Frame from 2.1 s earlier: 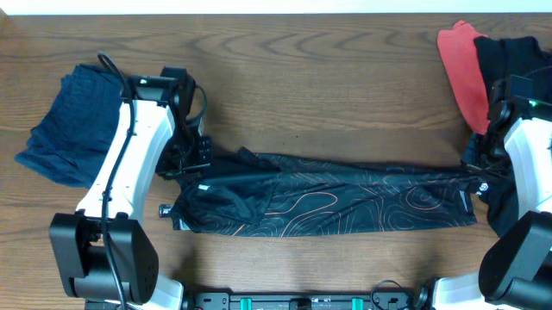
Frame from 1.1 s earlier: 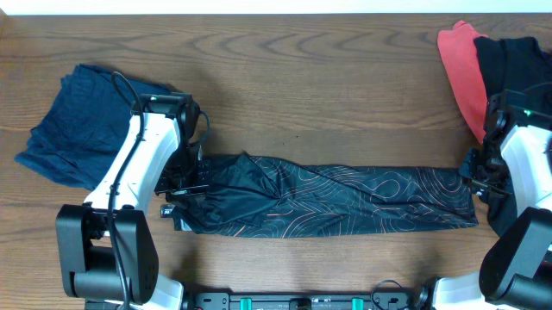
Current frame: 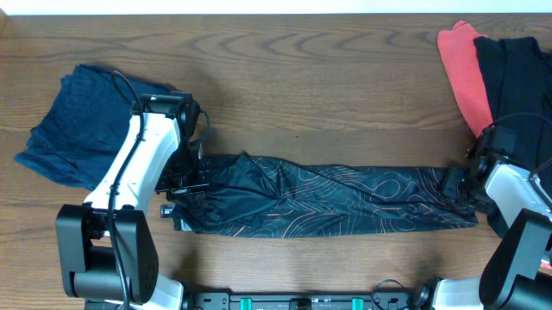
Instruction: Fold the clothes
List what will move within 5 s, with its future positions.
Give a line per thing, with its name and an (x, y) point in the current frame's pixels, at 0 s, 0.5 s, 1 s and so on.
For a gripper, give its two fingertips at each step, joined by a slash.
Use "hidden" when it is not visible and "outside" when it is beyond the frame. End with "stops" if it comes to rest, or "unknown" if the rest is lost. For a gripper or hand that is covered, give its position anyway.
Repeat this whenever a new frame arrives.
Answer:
black contour-patterned shirt: (317, 198) (317, 198) (317, 198) (317, 198) (319, 198) (321, 198) (323, 198) (324, 197) (317, 196) (297, 197) (292, 197)
robot's right gripper: (449, 193)/(474, 203) (449, 193)/(473, 203) (447, 192)/(464, 199) (447, 191)/(477, 201) (447, 191)/(474, 199) (461, 192)/(461, 192) (454, 197)/(454, 197) (469, 189)/(469, 189) (422, 164)/(422, 164) (365, 178)/(365, 178) (344, 184)/(344, 184)

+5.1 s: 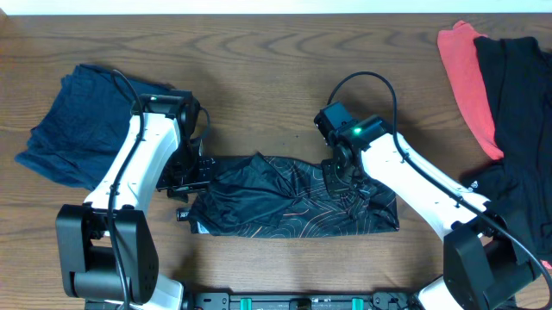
robot's left gripper: (188, 200)/(201, 199) (189, 199)/(202, 198) (189, 199)/(202, 198) (189, 199)/(202, 198) (189, 199)/(202, 198) (187, 199)/(204, 197) (186, 199)/(204, 197) (187, 198)/(205, 196) (187, 198)/(205, 196) (187, 198)/(205, 196) (184, 191)/(216, 186)
robot's right gripper: (343, 185)/(343, 185) (330, 195)/(341, 193) (322, 189)/(343, 185) (316, 199)/(335, 192) (315, 181)/(315, 181) (292, 181)/(302, 178) (317, 182)/(333, 178) (338, 197)/(352, 195) (334, 201)/(341, 200) (293, 215)/(302, 210) (306, 196)/(322, 188)

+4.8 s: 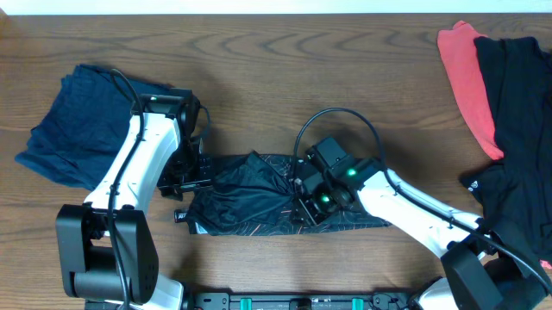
black contour-patterned shirt: (285, 195) (285, 195) (288, 195) (268, 193) (261, 194) (281, 198) (299, 203) (300, 200) (300, 198) (301, 198) (323, 206)
robot's left gripper: (183, 198)/(209, 195) (189, 193)/(222, 188) (196, 198)/(222, 194) (205, 201)/(206, 201) (191, 173)/(192, 173) (281, 181)/(282, 181) (304, 187)/(307, 187) (323, 192)/(336, 198) (252, 138)/(278, 140) (249, 149)/(274, 150) (248, 151)/(273, 152)
robot's right gripper: (294, 218)/(304, 211) (323, 177)/(352, 166) (335, 175)/(367, 167) (349, 173)/(383, 168) (374, 167)/(410, 167) (380, 168)/(416, 169) (380, 170)/(416, 171) (380, 170)/(415, 171) (346, 172)/(381, 170) (333, 190)/(333, 190) (367, 201)/(380, 201)

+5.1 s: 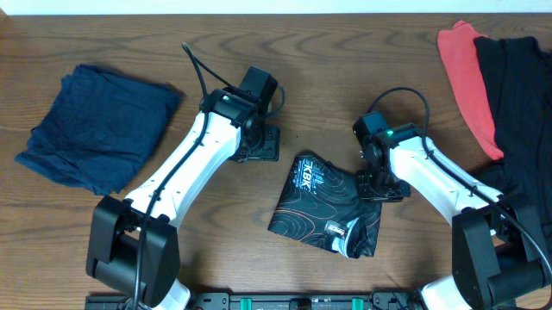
black contour-patterned shirt: (329, 208) (329, 208) (329, 207) (329, 207) (329, 208) (331, 208) (331, 209) (332, 214) (310, 201) (236, 147) (164, 111)
robot's left gripper: (247, 152)/(272, 153) (248, 154)/(282, 156) (269, 159)/(301, 165) (269, 159)/(301, 167) (268, 157)/(303, 166) (276, 147)/(308, 159) (292, 155)/(321, 170) (316, 178)/(321, 181) (292, 174)/(293, 175) (202, 117)/(204, 118) (120, 92)/(122, 92)
robot's right gripper: (372, 200)/(385, 200) (384, 198)/(400, 198) (380, 199)/(398, 199) (362, 188)/(370, 188) (374, 189)/(388, 190) (380, 188)/(399, 190) (370, 202)/(387, 203) (370, 212)/(386, 213) (372, 199)/(395, 201) (378, 177)/(405, 179) (381, 176)/(408, 178)

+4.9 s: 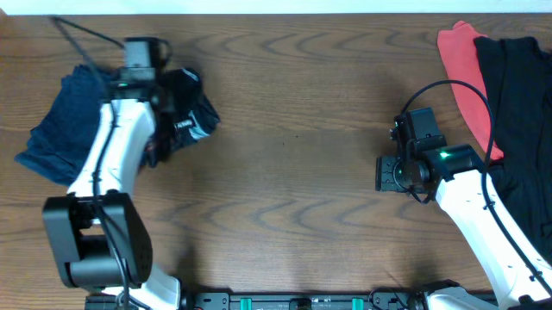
black contour-patterned shirt: (172, 115) (128, 99) (91, 106) (83, 113) (76, 119) (71, 125) stops
folded navy blue garment: (98, 129) (81, 131) (70, 133) stops
robot's left gripper: (135, 94)/(137, 94) (82, 95)/(84, 94) (41, 114)/(42, 113) outside/(33, 110) (120, 93)/(160, 77) (140, 142)/(189, 138) (99, 220)/(166, 228) (96, 236)/(165, 244) stops
robot's right gripper: (381, 177)/(407, 178) (383, 176)/(410, 178) (390, 175)/(417, 178) (387, 174)/(420, 178) (368, 114)/(410, 117) (410, 145)/(461, 150) (427, 207)/(479, 214) (424, 220)/(475, 227) (417, 189)/(469, 190) (394, 176)/(443, 170) (394, 176)/(442, 169)

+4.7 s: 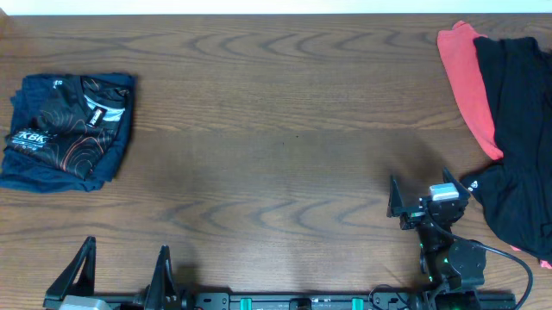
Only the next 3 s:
robot's left gripper: (96, 235)/(165, 243) (96, 235)/(165, 243) (120, 211)/(177, 212) (141, 169)/(191, 170) (144, 175)/(191, 175) stops

